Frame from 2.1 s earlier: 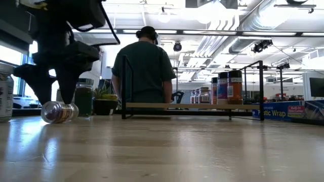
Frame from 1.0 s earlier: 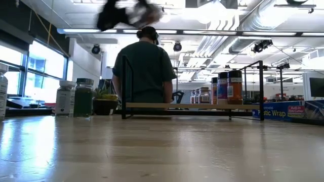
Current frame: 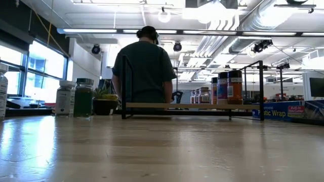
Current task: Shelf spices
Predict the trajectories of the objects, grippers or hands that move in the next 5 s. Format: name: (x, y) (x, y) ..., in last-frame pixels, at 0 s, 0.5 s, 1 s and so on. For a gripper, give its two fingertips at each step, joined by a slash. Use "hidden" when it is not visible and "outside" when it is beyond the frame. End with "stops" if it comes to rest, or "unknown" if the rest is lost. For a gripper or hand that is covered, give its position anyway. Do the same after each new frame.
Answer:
small clear spice jar: hidden hidden hidden (199, 41) (205, 56) (211, 76) (212, 83) (214, 91) (214, 94) stops
orange spice bottle with black cap: (235, 87) (235, 87) (235, 87) (235, 87) (234, 87) (235, 87) (238, 87) (242, 87) stops
robot's left gripper: outside outside (139, 17)/(149, 5) (112, 57)/(118, 54) (120, 65)/(123, 64) (124, 62)/(125, 61) (130, 41)/(131, 39) stops
robot's right gripper: outside outside (196, 3)/(197, 8) (194, 32)/(195, 37) (199, 50)/(201, 53) (205, 73)/(207, 74) (206, 87)/(208, 86) (209, 89)/(213, 87) (208, 89)/(212, 88) (207, 73)/(212, 74) (222, 43)/(225, 46)

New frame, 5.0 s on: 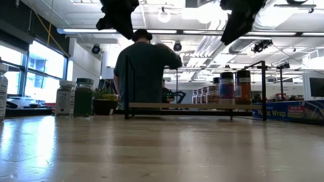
robot's right gripper: (222, 43)/(225, 46) (240, 33)/(244, 36) (241, 55)/(244, 56) (239, 70)/(241, 71) (236, 71)/(238, 73) (230, 71)/(232, 73) (238, 65)/(240, 67) (238, 66)/(241, 69) (237, 69)/(240, 72) (238, 75)/(242, 77) (240, 75)/(243, 77)

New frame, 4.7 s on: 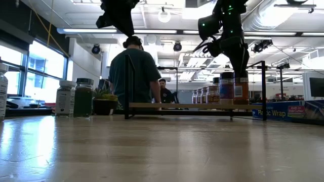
orange spice bottle with black cap: (241, 87) (239, 87) (236, 87) stops
robot's left gripper: (132, 37)/(133, 35) (132, 37)/(133, 35) (132, 37)/(133, 35) (132, 37)/(133, 35) (132, 37)/(133, 35) (132, 31)/(133, 29) (110, 22)/(111, 20) (91, 34)/(96, 29) (75, 40)/(84, 38) (73, 54)/(86, 54) (65, 78)/(81, 79)
robot's right gripper: (239, 75)/(243, 77) (239, 75)/(242, 77) (234, 76)/(237, 77) (232, 76)/(236, 78) (237, 62)/(241, 65) outside/(224, 11) outside/(217, 2) outside/(215, 5) outside stops

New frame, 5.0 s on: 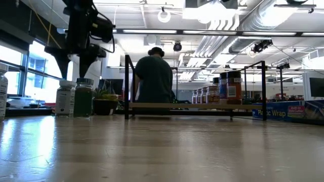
white-capped seasoning bottle: (65, 99) (66, 99) (73, 90) (111, 50) (149, 35) (155, 71) (153, 86) (150, 87) stops
robot's left gripper: (65, 78)/(81, 79) (59, 88)/(76, 89) (63, 87)/(74, 88) (107, 35)/(112, 32) (150, 27)/(153, 22) (157, 66)/(156, 64) (151, 79)/(150, 78) (149, 78)/(147, 78) (152, 78)/(150, 78) (152, 78)/(149, 78) (149, 77)/(146, 78)
robot's right gripper: outside/(222, 1) outside/(222, 1) outside/(222, 0) outside outside/(228, 1) outside/(229, 8) (219, 1)/(229, 11) (219, 3)/(228, 11) (219, 1)/(226, 10) stops

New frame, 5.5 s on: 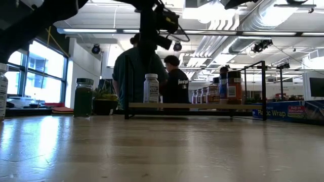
white-capped seasoning bottle: (151, 88) (151, 88) (151, 88) (151, 88) (150, 89) (145, 93) (147, 110) (149, 110) (149, 110) (149, 110) (150, 107)
robot's left gripper: (147, 71)/(146, 72) (153, 68)/(158, 67) (169, 62)/(174, 59) (163, 80)/(166, 78) (154, 91)/(157, 91) (145, 92)/(147, 92) (145, 88)/(146, 88) (155, 67)/(158, 66) (147, 86)/(152, 84) (155, 97)/(157, 97) (155, 107)/(157, 108)
robot's right gripper: outside/(224, 9) outside/(224, 8) (220, 0)/(224, 8) (220, 2)/(225, 9) (220, 2)/(225, 9) (219, 3)/(226, 9) (220, 6)/(226, 12) (220, 11)/(226, 16) (218, 10)/(224, 17) stops

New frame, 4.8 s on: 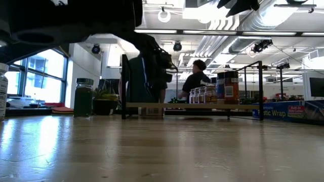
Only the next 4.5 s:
white-capped seasoning bottle: (149, 110) (152, 104) (154, 97) (152, 77) (147, 47) (126, 91) (125, 111) stops
robot's left gripper: (156, 103)/(157, 104) (155, 110)/(156, 111) (156, 104)/(157, 106) (168, 68)/(171, 67) (166, 40)/(167, 28) (129, 99)/(133, 94) (131, 119)/(142, 119) (115, 61)/(122, 53) (79, 108)/(83, 104) (84, 125)/(92, 125)
robot's right gripper: (217, 9)/(225, 17) (217, 9)/(225, 18) (217, 9)/(225, 18) (217, 9)/(225, 18) (219, 11)/(223, 16) (219, 9)/(222, 15) (219, 8)/(224, 17) (222, 8)/(228, 17) (222, 4)/(229, 14) (222, 2)/(229, 12)

